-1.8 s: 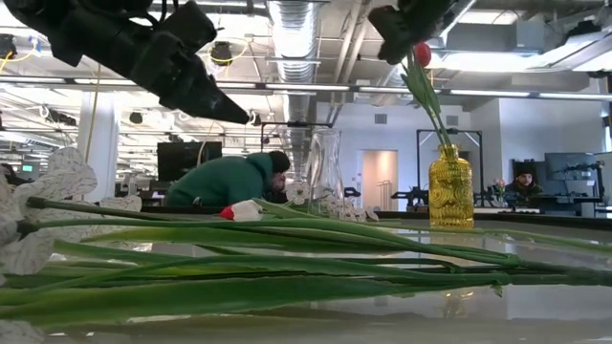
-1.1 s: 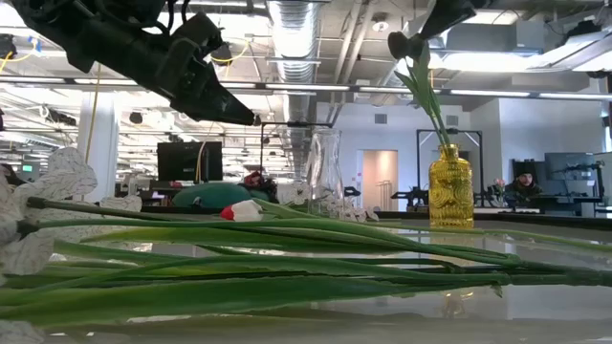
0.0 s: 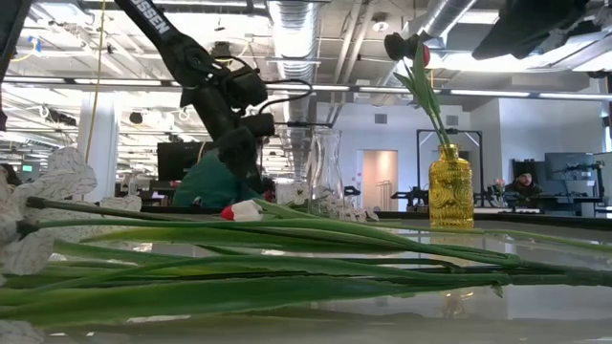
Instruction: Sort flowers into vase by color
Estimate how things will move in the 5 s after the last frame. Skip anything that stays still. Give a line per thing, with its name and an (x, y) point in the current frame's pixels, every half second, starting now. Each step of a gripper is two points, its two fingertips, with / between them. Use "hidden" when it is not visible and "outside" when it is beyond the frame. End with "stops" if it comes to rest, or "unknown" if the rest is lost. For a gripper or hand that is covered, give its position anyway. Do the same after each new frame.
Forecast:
red tulip: (285, 215) (285, 215) (280, 213) (256, 153) (232, 93) (234, 59) (236, 68) (240, 76) (246, 77) (261, 74) (304, 62)
robot's left gripper: (262, 194)/(262, 193) (254, 219)/(253, 221) (239, 220)/(239, 220) (220, 185)/(219, 186) (190, 97)/(190, 97) (179, 48)/(179, 47) (166, 59)/(166, 57) (155, 60)/(154, 59) (159, 62)/(158, 60) (187, 45)/(181, 35) (238, 28)/(229, 21)
robot's right gripper: (472, 53)/(471, 55) (478, 58)/(476, 60) (476, 60)/(475, 62) (476, 60)/(475, 61) (465, 83)/(464, 84) (399, 46)/(398, 46) (317, 23)/(316, 17) (290, 99)/(289, 84) (293, 106)/(294, 96) (306, 117)/(306, 117) (363, 91)/(362, 91)

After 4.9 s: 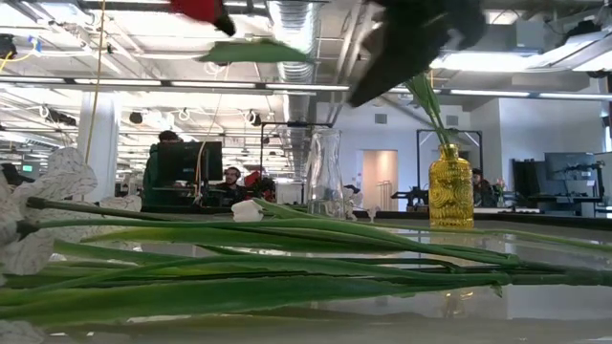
red tulip: (289, 63) (363, 57) (437, 51) (444, 70) (436, 94) (433, 111) (432, 118) stops
robot's left gripper: (232, 32)/(222, 25) (257, 12)/outside (264, 39)/(257, 27) (259, 48)/(252, 36) (256, 51)/(248, 39) (254, 48)/(244, 34) (255, 48)/(245, 35) (255, 49)/(245, 36) (267, 89)/(255, 76) (268, 90)/(256, 77) (266, 82)/(250, 68)
robot's right gripper: (342, 106)/(342, 106) (423, 18)/(423, 18) (438, 51)/(438, 52) (427, 74)/(428, 75) (423, 80)/(425, 82) (425, 90)/(430, 94) (459, 96)/(458, 101) (535, 80)/(490, 97) outside/(573, 187) outside outside

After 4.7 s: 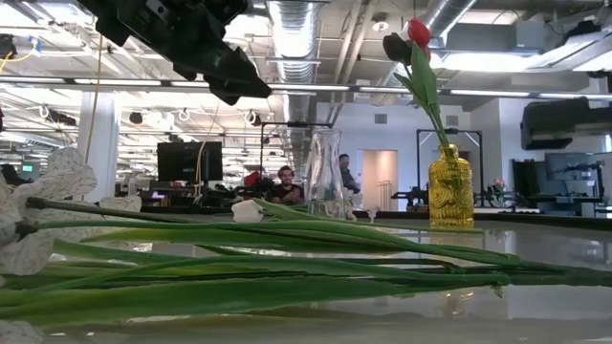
white tulip: hidden hidden (335, 5) (327, 12) (309, 9) (308, 36) (316, 80) (314, 117) (310, 125) stops
white tulip: (344, 220) (344, 220) (344, 220) (344, 220) (344, 220) (344, 220) (344, 220) (344, 220) (344, 220) (344, 220) (346, 193)
robot's left gripper: (266, 91)/(253, 77) (285, 41)/(265, 24) outside outside outside (315, 24)/(315, 24) (327, 66)/(327, 66) (328, 99)/(330, 93) (286, 112)/(288, 101) (221, 110)/(218, 95) (224, 107)/(216, 87)
robot's right gripper: outside outside outside outside outside (385, 19)/(376, 41) (403, 51)/(395, 66) (400, 72)/(394, 87) (377, 146)/(379, 154) (349, 203)/(355, 203) (368, 241)/(370, 240)

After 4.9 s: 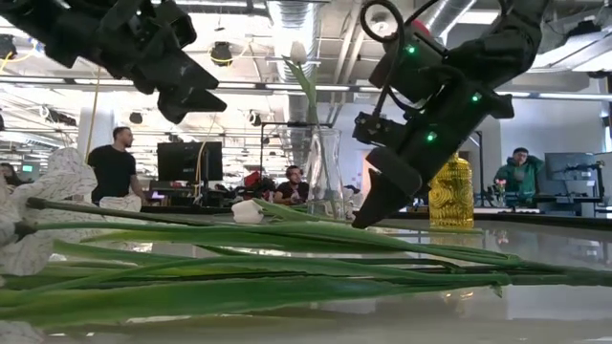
white tulip: (344, 220) (352, 87) (345, 18) (340, 7) (339, 5) (318, 5) (317, 11) (317, 50) (328, 94) (331, 105) (331, 105)
robot's left gripper: (225, 105)/(217, 85) (220, 97)/(211, 76) (247, 26)/outside outside outside outside (325, 5)/(325, 5) (327, 48)/(327, 48) (329, 92)/(333, 89) (254, 117)/(253, 115) (231, 92)/(224, 78)
robot's right gripper: (363, 240)/(367, 237) (363, 175)/(363, 175) outside outside outside outside (394, 87)/(384, 99) (412, 78)/(401, 91) (399, 71)/(388, 92) (509, 57)/(446, 107) outside/(490, 153)

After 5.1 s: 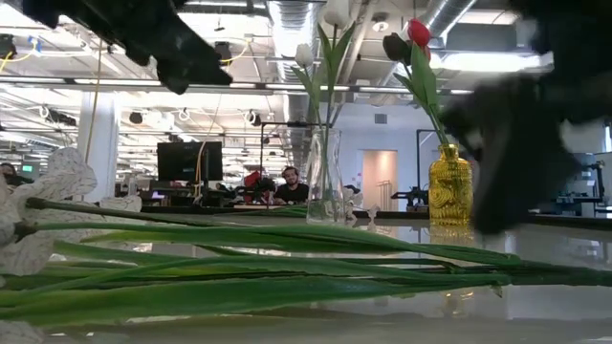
white flower bunch with long leaves: (263, 256) (260, 239) (301, 129) (343, 9) (320, 14) hidden (296, 4) (283, 4) (279, 4) (269, 5) (249, 10)
robot's left gripper: (229, 84)/(219, 67) (219, 37)/(204, 6) (241, 99)/(241, 88) (295, 93)/(292, 73) (298, 64)/(294, 42) (244, 82)/(238, 65) outside outside outside outside (250, 12)/(250, 12)
robot's right gripper: outside/(487, 188) outside (433, 146)/(430, 145) (353, 18)/(352, 21) (309, 0)/(310, 3) outside outside outside outside outside (346, 75)/(344, 91)

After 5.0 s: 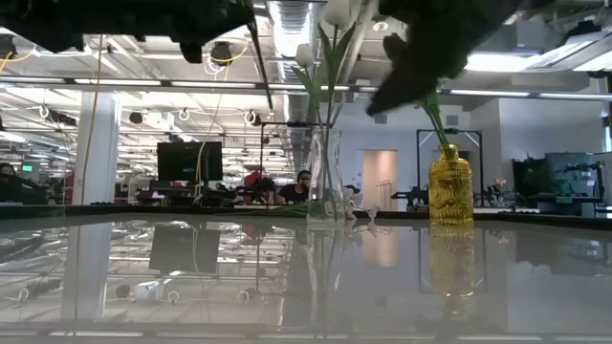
white flower bunch with long leaves: (249, 10) (285, 37) (314, 67) (313, 104) (312, 118) stops
white flower bunch with long leaves: (304, 209) (304, 209) (304, 209) (304, 209) (304, 209) (304, 209) (304, 209) (304, 209) (304, 209) (304, 209) (296, 185)
robot's left gripper: (250, 12)/(250, 12) (297, 22)/(297, 22) (323, 69)/(323, 69) (323, 95)/(326, 92) (309, 124)/(312, 117) (239, 129)/(235, 123) (217, 81)/(217, 81) (230, 136)/(234, 137) (253, 202)/(254, 203) (260, 220)/(261, 219) (252, 196)/(252, 196)
robot's right gripper: (346, 75)/(344, 91) (407, 135)/(401, 139) (420, 141)/(412, 143) (433, 135)/(422, 137) (435, 133)/(424, 136) (436, 132)/(425, 136) (449, 127)/(435, 132) (448, 125)/(435, 130) (437, 132)/(426, 135) (440, 135)/(429, 137) (470, 133)/(454, 137)

